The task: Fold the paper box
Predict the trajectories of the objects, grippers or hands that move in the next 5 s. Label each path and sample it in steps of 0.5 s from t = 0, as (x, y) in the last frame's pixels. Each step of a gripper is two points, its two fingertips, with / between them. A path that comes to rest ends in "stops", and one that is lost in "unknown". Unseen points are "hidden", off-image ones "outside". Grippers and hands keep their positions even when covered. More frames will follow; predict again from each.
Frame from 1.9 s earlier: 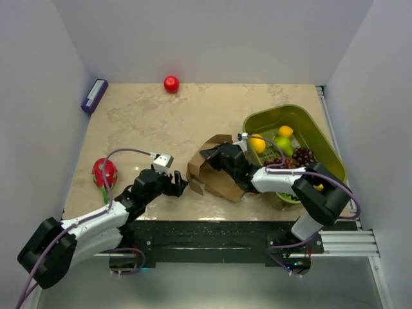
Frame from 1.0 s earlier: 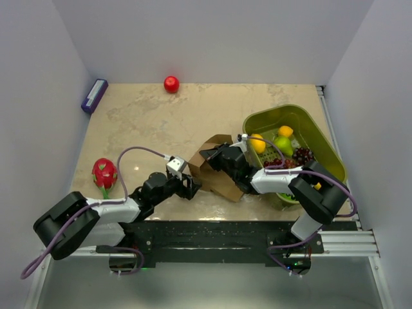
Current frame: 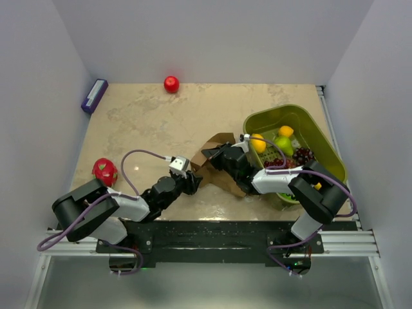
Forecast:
brown cardboard box: (218, 165) (220, 165) (220, 166) (219, 168) (220, 170) (223, 171) (225, 172) (219, 174) (214, 172) (204, 175) (198, 175)
robot's left gripper: (194, 172)/(201, 175) (193, 171)/(201, 174) (191, 171)/(199, 174) (190, 171)/(197, 174) (193, 171)/(201, 175) (197, 172)/(206, 175) (200, 172)/(207, 174) (191, 173)/(197, 175) (187, 172)/(192, 174) (180, 171)/(183, 172) (177, 167)/(180, 168)
robot's right gripper: (203, 152)/(203, 152) (204, 151)/(204, 151) (204, 151)/(204, 151) (204, 151)/(204, 151) (204, 152)/(204, 152) (204, 152)/(204, 152) (207, 153)/(207, 153) (203, 156)/(203, 156) (197, 157)/(197, 157) (197, 162)/(206, 169) (211, 155)/(232, 155)

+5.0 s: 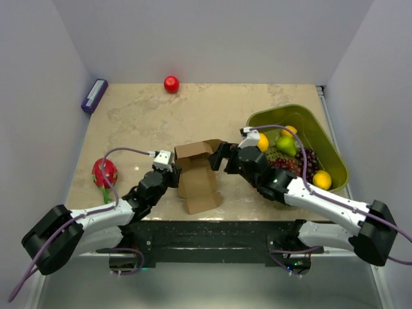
brown cardboard box: (198, 174) (200, 180) (200, 182) (196, 184) (197, 183) (198, 183) (198, 185) stops
robot's left gripper: (177, 166)/(181, 167) (181, 169)/(183, 170) (182, 170)/(184, 171) (182, 170)/(184, 171) (182, 170)/(184, 170) (185, 168)/(186, 169) (186, 171)/(188, 171) (186, 172)/(187, 172) (186, 172)/(187, 173) (185, 172)/(187, 173) (185, 170)/(190, 172)
robot's right gripper: (209, 157)/(229, 157) (225, 158)/(246, 155) (226, 163)/(239, 160) (224, 169)/(225, 169) (220, 171)/(220, 171) (217, 172)/(221, 172) (218, 160)/(235, 158) (201, 153)/(212, 152) (189, 163)/(196, 161) stops

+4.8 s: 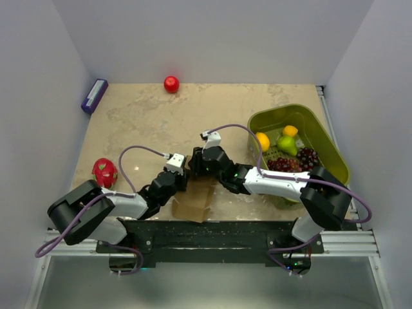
brown cardboard box: (196, 187) (195, 187) (196, 187) (196, 186) (196, 186) (196, 186) (196, 186) (198, 185) (201, 183) (203, 179) (203, 179)
robot's left gripper: (185, 171)/(189, 173) (187, 169)/(189, 170) (188, 169)/(188, 169) (187, 169)/(187, 169) (187, 169)/(187, 169) (187, 168)/(187, 168) (186, 167)/(186, 167) (179, 169)/(189, 171) (178, 171)/(193, 176) (181, 175)/(195, 181) (185, 181)/(196, 185)
robot's right gripper: (189, 163)/(196, 162) (189, 163)/(196, 162) (188, 164)/(204, 162) (204, 165)/(218, 167) (199, 164)/(210, 168) (204, 165)/(206, 166) (205, 163)/(205, 164) (207, 164)/(209, 165) (208, 163)/(209, 163) (207, 155)/(217, 158) (211, 170)/(218, 170)

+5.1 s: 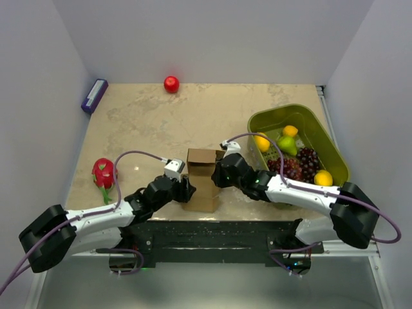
robot's left gripper: (186, 184)/(195, 187) (185, 186)/(191, 188) (184, 188)/(189, 188) (188, 177)/(195, 179) (197, 184)/(202, 186) (197, 187)/(200, 188) (200, 187)/(202, 189) (202, 187)/(204, 189) (201, 188)/(203, 189) (201, 184)/(205, 186) (214, 182)/(218, 185)
robot's right gripper: (212, 176)/(215, 176) (215, 185)/(217, 185) (218, 186)/(219, 186) (215, 178)/(224, 177) (226, 168)/(230, 168) (230, 168)/(232, 169) (220, 164)/(222, 164) (215, 166)/(217, 166) (219, 163)/(230, 162) (231, 160)/(244, 160) (235, 161)/(239, 161)

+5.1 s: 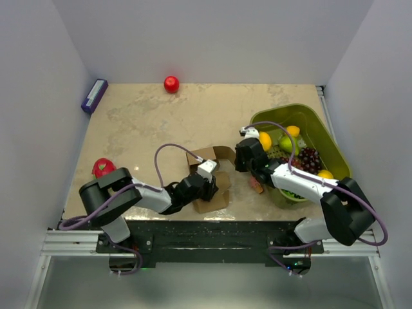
robot's left gripper: (215, 185)/(218, 187) (219, 180)/(221, 181) (217, 182)/(219, 183) (223, 182)/(225, 183) (229, 181)/(231, 182) (227, 180)/(231, 183) (214, 177)/(227, 185) (182, 142)/(198, 146) (187, 154)/(197, 155) (196, 152)/(201, 152) (198, 150)/(202, 151)
robot's right gripper: (236, 161)/(239, 161) (236, 162)/(236, 162) (236, 162)/(236, 162) (236, 162)/(236, 162) (236, 165)/(236, 165) (231, 170)/(231, 170) (234, 169)/(234, 169) (233, 170)/(233, 170) (232, 169)/(232, 169) (231, 169)/(231, 169) (221, 173)/(221, 173)

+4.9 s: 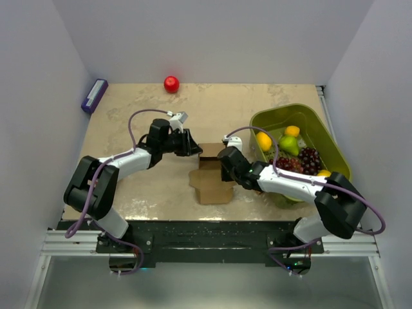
robot's right gripper: (224, 172)/(224, 172) (211, 174)/(216, 174) (213, 162)/(234, 158) (228, 170)/(244, 167) (220, 166)/(232, 162) (215, 165)/(229, 160) (215, 163)/(227, 159) (217, 159)/(224, 157) (224, 155)/(225, 155) stops

